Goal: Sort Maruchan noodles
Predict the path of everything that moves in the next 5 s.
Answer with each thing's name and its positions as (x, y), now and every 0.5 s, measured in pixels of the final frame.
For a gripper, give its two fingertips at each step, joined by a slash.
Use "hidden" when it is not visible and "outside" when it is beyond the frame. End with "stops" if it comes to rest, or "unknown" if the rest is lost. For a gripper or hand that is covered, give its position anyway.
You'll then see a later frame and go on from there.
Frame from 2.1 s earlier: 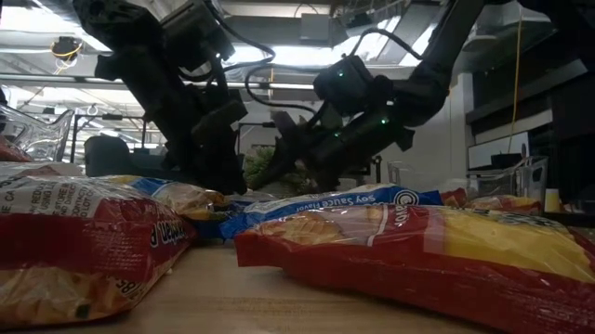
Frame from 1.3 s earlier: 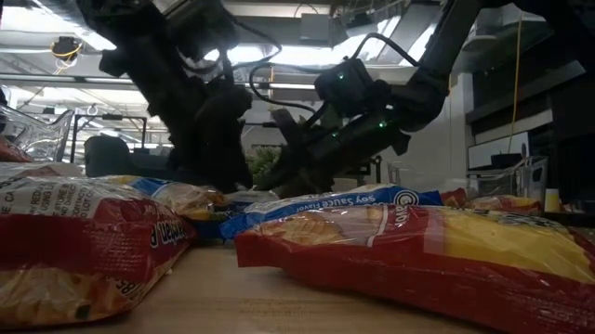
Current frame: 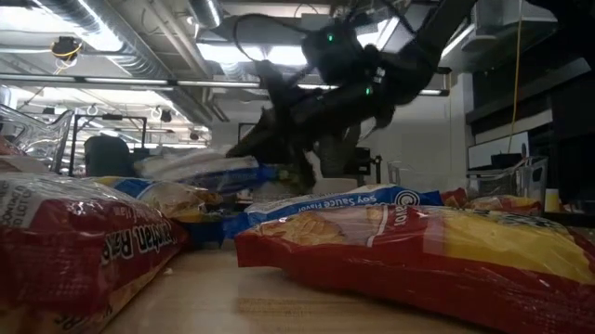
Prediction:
blue soy sauce ramen packet: (210, 173) (203, 121) (204, 110) (210, 127) (216, 149) (220, 173) stops
robot's left gripper: outside outside outside outside outside outside outside outside outside (146, 101)/(159, 81) (106, 167)/(126, 163)
robot's right gripper: (226, 150)/(226, 150) (212, 96)/(212, 96) (215, 64)/(215, 64) (210, 90)/(210, 90) (225, 113)/(226, 113) (200, 120)/(213, 112) (218, 72)/(229, 69) outside outside outside outside

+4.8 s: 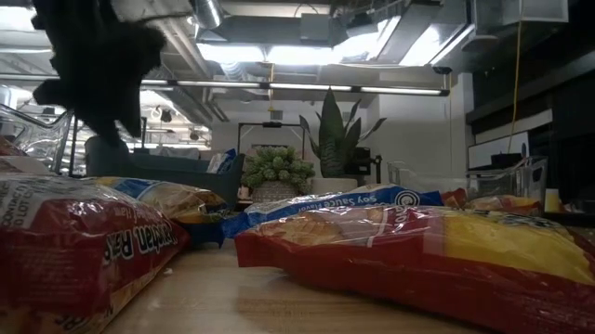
blue soy sauce ramen packet: (163, 209) (163, 209) (163, 209) (163, 209) (163, 209) (167, 209) (184, 209) stops
robot's left gripper: (121, 147)/(138, 138) (98, 184)/(119, 184) (128, 201)/(149, 200) (248, 161)/(265, 147) (160, 170)/(178, 168) (164, 211)/(184, 209) (255, 204)/(274, 193) (213, 189)/(230, 182) (210, 224)/(228, 221) (204, 235)/(222, 233) (203, 236)/(221, 235)
robot's right gripper: outside outside outside outside outside outside (376, 19)/(382, 32) (364, 121)/(375, 139) (340, 130)/(355, 148) (314, 159)/(330, 178) (304, 191)/(323, 209)

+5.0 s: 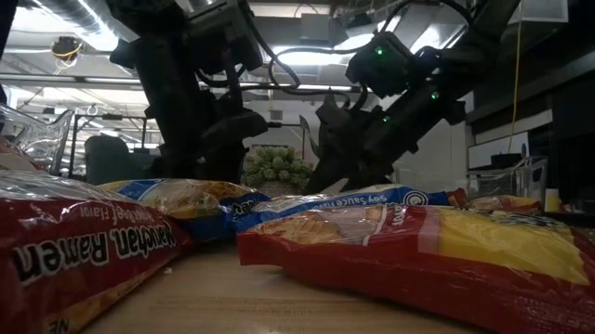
blue soy sauce ramen packet: (262, 208) (263, 207) (271, 205) (280, 195) (258, 163) (237, 132) (219, 135) (206, 149) (205, 161) hidden hidden
robot's left gripper: (203, 236)/(221, 235) (205, 236)/(223, 235) (225, 230)/(243, 227) (233, 224)/(251, 221) (232, 169)/(250, 157) (222, 22)/outside outside outside outside (186, 3)/outside (188, 21)/outside
robot's right gripper: (304, 191)/(323, 209) (283, 189)/(315, 224) (272, 187)/(302, 228) (285, 207)/(300, 225) (284, 201)/(291, 210) (236, 129)/(242, 137) (216, 87)/(222, 91) (210, 138)/(216, 138) (200, 141)/(216, 142) (236, 81)/(252, 82) (339, 2)/(349, 10)

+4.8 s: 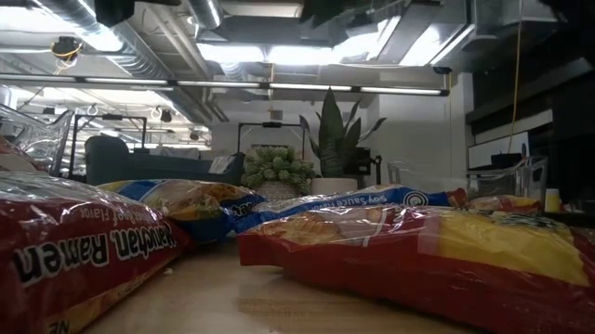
blue soy sauce ramen packet: (184, 209) (184, 209) (188, 207) (198, 204) (217, 202) (240, 199) (248, 195) (250, 193) (252, 191) (254, 188) (207, 111)
blue soy sauce ramen packet: (341, 212) (341, 212) (344, 212) (351, 212) (355, 212) (355, 212) (355, 212) (356, 214) (360, 215) (368, 215) (374, 215)
robot's left gripper: (182, 2)/outside (215, 59)/(224, 26) (200, 156)/(210, 132) (198, 205)/(210, 192) (230, 206)/(246, 197) (232, 222)/(249, 213) (242, 223)/(259, 214) (242, 224)/(260, 214) (241, 224)/(260, 212) (244, 173)/(261, 154) (232, 29)/(238, 1)
robot's right gripper: (298, 23)/(310, 27) outside (442, 3)/(442, 25) (483, 75)/(478, 102) (427, 40)/(414, 60) (329, 91)/(320, 86) (256, 132)/(258, 111) (248, 200)/(254, 165) (260, 195)/(264, 173) (264, 187)/(264, 185) (218, 103)/(218, 102)

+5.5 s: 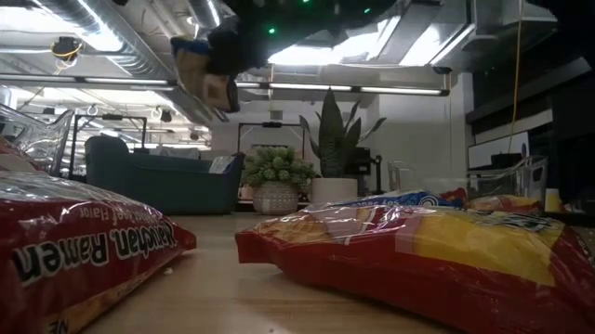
blue soy sauce ramen packet: (204, 77) (186, 103) (177, 137) (169, 153) (164, 156) (165, 156) (171, 148) (179, 151) (164, 161) (156, 165) (155, 167)
robot's right gripper: (206, 63)/(207, 63) (188, 93)/(189, 93) (182, 123)/(185, 123) (152, 115)/(169, 116) (157, 134)/(173, 122) (157, 148)/(173, 145) (179, 149)/(180, 148) (191, 115)/(191, 115) (150, 137)/(164, 132) (161, 131)/(176, 121) (160, 139)/(162, 139)

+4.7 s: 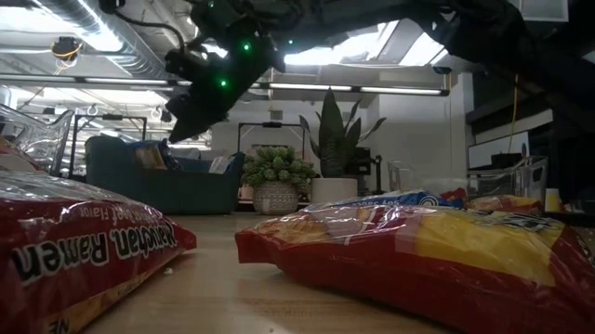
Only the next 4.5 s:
blue soy sauce ramen packet: (374, 215) (374, 215) (374, 215) (374, 215) (374, 215) (374, 215) (379, 213) (384, 211) (386, 209) (380, 198)
robot's left gripper: outside outside outside outside (262, 25)/outside (314, 148)/(330, 121) (319, 206)/(338, 186) (307, 235)/(326, 221) stops
robot's right gripper: (173, 134)/(180, 130) (153, 150)/(154, 150) (169, 131)/(175, 130) (282, 68)/(284, 72) outside/(405, 2) (539, 31)/(521, 59) (517, 128)/(496, 140) (512, 166)/(471, 149) (454, 219)/(414, 179) (406, 223)/(378, 185)

